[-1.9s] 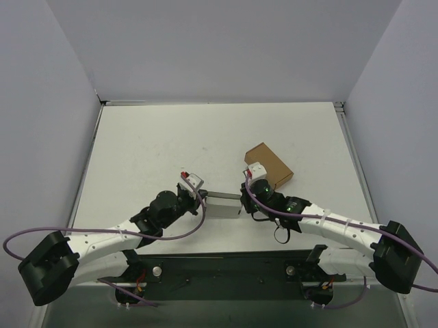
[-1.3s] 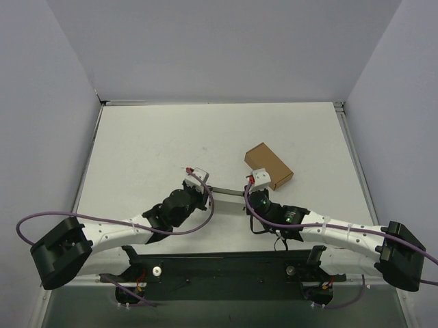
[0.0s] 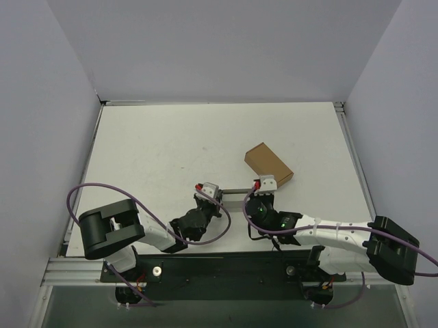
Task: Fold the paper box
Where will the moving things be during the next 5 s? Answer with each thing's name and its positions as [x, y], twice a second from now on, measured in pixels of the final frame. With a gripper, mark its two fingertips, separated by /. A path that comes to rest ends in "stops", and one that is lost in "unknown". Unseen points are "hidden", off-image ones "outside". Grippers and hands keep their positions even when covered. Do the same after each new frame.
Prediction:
white paper box: [237, 200] [242, 202] [245, 202] [247, 202] stops
robot's left gripper: [222, 190]/[222, 190] [225, 191]/[225, 191] [230, 191]/[230, 191] [230, 192]/[230, 192] [231, 192]/[231, 192] [232, 192]/[232, 192] [233, 191]/[235, 193] [221, 176]/[232, 183] [226, 190]/[233, 198] [229, 191]/[230, 193] [229, 192]/[230, 193]
robot's right gripper: [254, 193]/[257, 192] [257, 195]/[260, 195] [262, 194]/[265, 194] [264, 196]/[267, 196] [266, 197]/[268, 197] stops

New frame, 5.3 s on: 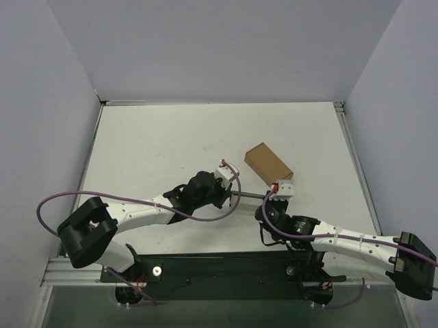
white paper box: [248, 203] [248, 202] [248, 201] [249, 201] [249, 202] [250, 203] [252, 204] [255, 205] [258, 206] [260, 208] [262, 209]
robot's left gripper: [230, 191]/[231, 192] [231, 191]/[231, 191] [233, 189]/[233, 189] [235, 189]/[235, 189] [235, 191]/[235, 191] [235, 195]/[235, 195] [236, 193]/[236, 193] [237, 193]/[237, 193] [238, 194]/[238, 194] [239, 193]/[239, 193] [243, 193]/[243, 193]
robot's right gripper: [265, 200]/[268, 200] [265, 200]/[267, 200] [265, 200]/[268, 200] [267, 200]/[269, 200] [267, 200]/[270, 200] [268, 200]/[271, 201] [270, 200]/[272, 200] [271, 201]/[274, 202] [271, 204]/[274, 205] [272, 208]/[274, 209] [274, 213]/[280, 214]

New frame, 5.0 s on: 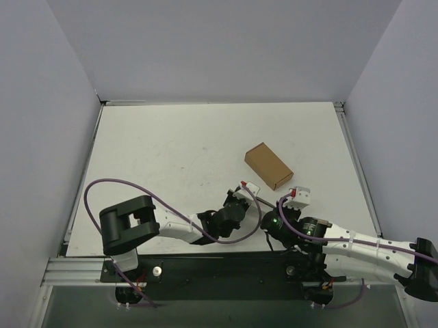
robot's right gripper: [274, 211]/[278, 212] [271, 211]/[288, 216] [273, 202]/[286, 213] [268, 198]/[278, 211] [270, 201]/[280, 215] [271, 199]/[283, 214] [272, 199]/[282, 214] [272, 199]/[278, 210] stops

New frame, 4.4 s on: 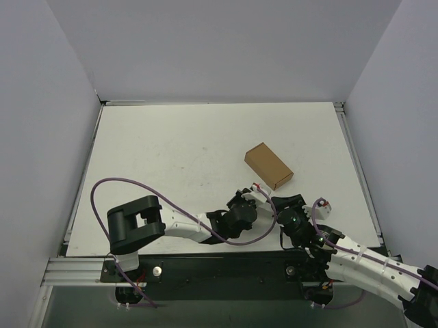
robot's left gripper: [244, 193]/[244, 193] [236, 192]/[243, 198] [231, 190]/[243, 201] [235, 195]/[248, 210] [222, 188]/[233, 197] [236, 188]/[244, 197] [241, 188]/[245, 193] [244, 190]/[244, 190] [244, 191]/[244, 191] [244, 192]/[244, 192] [244, 195]/[244, 195]

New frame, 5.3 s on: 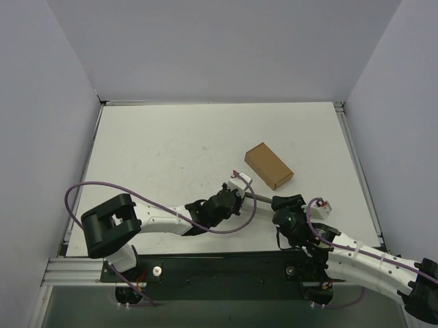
white paper box: [258, 205] [262, 208] [264, 210] stops
robot's right gripper: [275, 199]/[280, 208] [275, 202]/[285, 209] [282, 209]/[293, 214] [279, 213]/[287, 215] [280, 214]/[284, 215] [281, 213]/[284, 214] [280, 215]/[282, 216] [281, 217]/[284, 218] [280, 217]/[283, 218] [276, 220]/[291, 224] [282, 208]/[290, 209]

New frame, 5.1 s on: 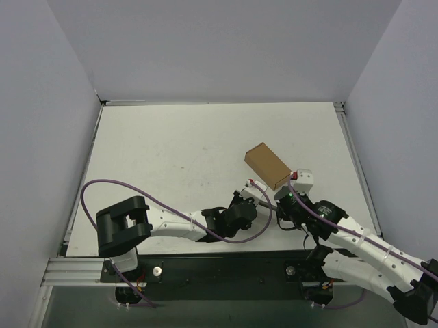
white paper box: [265, 212] [264, 212] [264, 212] [263, 212] [260, 210] [259, 209] [260, 208] [260, 208] [259, 208] [257, 206] [255, 205]
robot's left gripper: [248, 200]/[248, 200] [248, 200]/[248, 200] [248, 200]/[248, 200] [245, 201]/[245, 201] [233, 198]/[241, 205] [227, 180]/[246, 183] [244, 193]/[260, 191] [248, 194]/[263, 191] [251, 192]/[261, 190] stops
robot's right gripper: [280, 208]/[288, 209] [272, 208]/[281, 207] [271, 208]/[273, 207] [268, 210]/[271, 209] [266, 209]/[269, 208] [266, 209]/[269, 208] [266, 209]/[268, 208] [266, 209]/[269, 208] [265, 209]/[268, 208] [255, 216]/[271, 210] [261, 214]/[271, 210]

